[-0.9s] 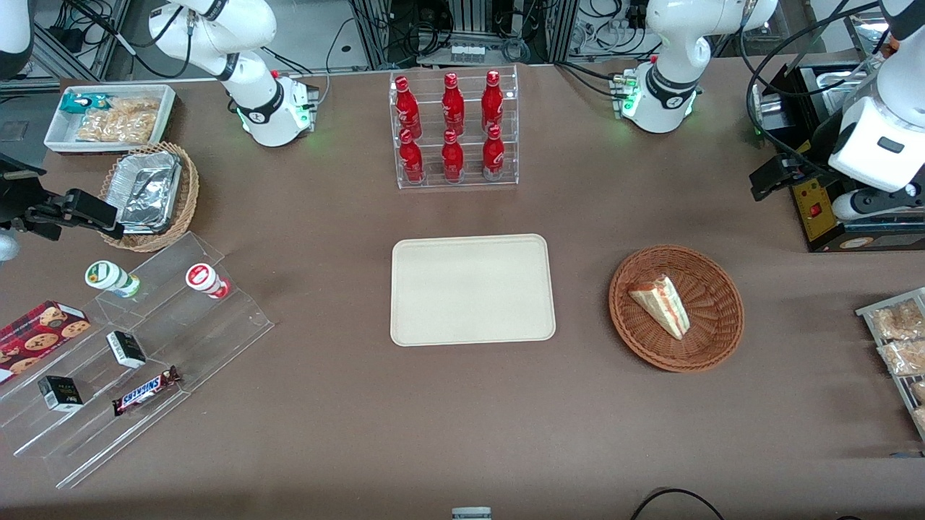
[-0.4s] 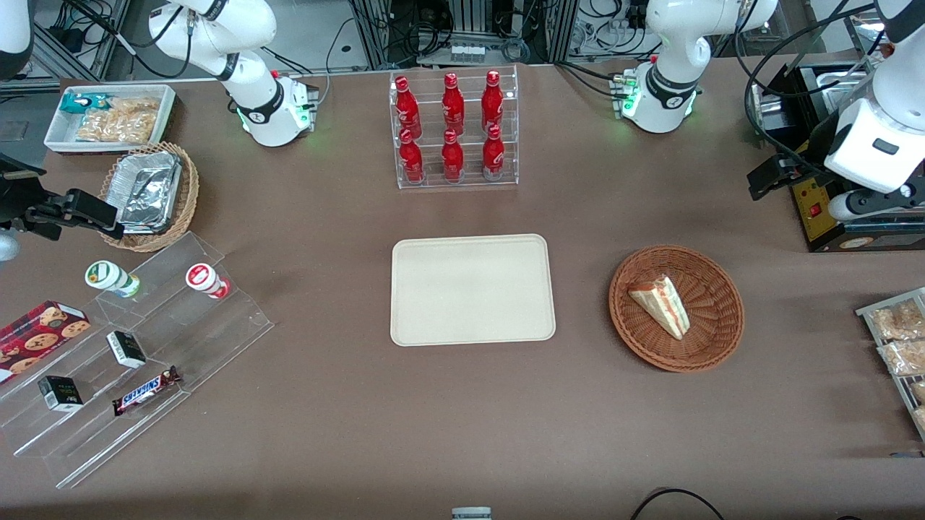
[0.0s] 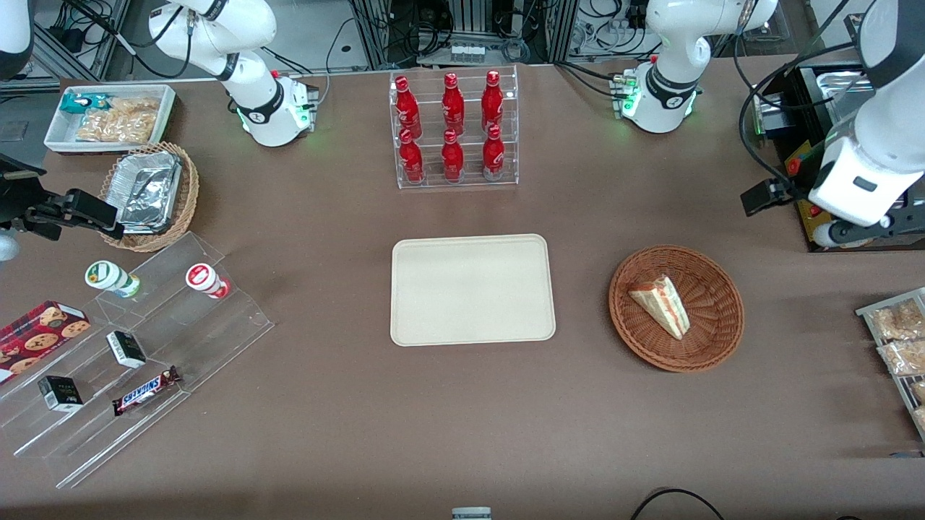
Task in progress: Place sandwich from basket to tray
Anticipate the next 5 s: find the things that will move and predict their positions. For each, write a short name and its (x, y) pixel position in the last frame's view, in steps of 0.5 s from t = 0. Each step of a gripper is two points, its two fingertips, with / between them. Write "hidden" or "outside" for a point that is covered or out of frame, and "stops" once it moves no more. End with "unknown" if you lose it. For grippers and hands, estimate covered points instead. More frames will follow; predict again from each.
gripper: (749, 211)/(806, 197) (715, 258)/(763, 246) (697, 273)/(737, 261) (686, 286)/(721, 266) (682, 300)/(711, 273) (669, 307)/(696, 281) (667, 311)/(693, 283) (653, 312)/(677, 284) (648, 309)/(672, 282) (653, 302)/(662, 292) (669, 307)/(673, 303)

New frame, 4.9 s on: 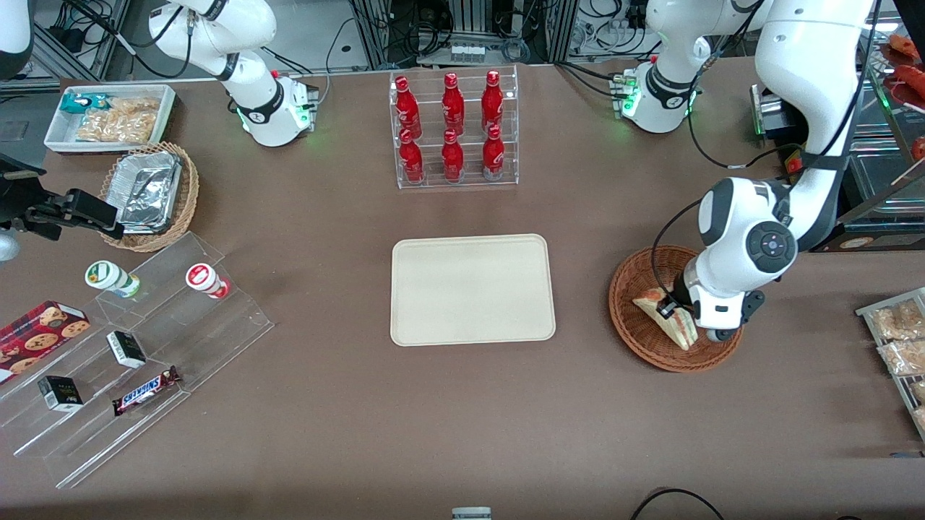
wrapped triangular sandwich: (669, 316) (628, 307) (582, 298) (516, 292) (488, 302) (472, 296) stops
gripper: (664, 306)/(668, 301) (663, 296)/(669, 293) (583, 273)/(590, 272) (514, 268)/(520, 267) (484, 283)/(490, 282) (466, 277)/(472, 276) (460, 282)/(481, 277) (480, 317)/(518, 304) (535, 329)/(577, 309) (643, 291)/(693, 272) (721, 232)/(779, 219)

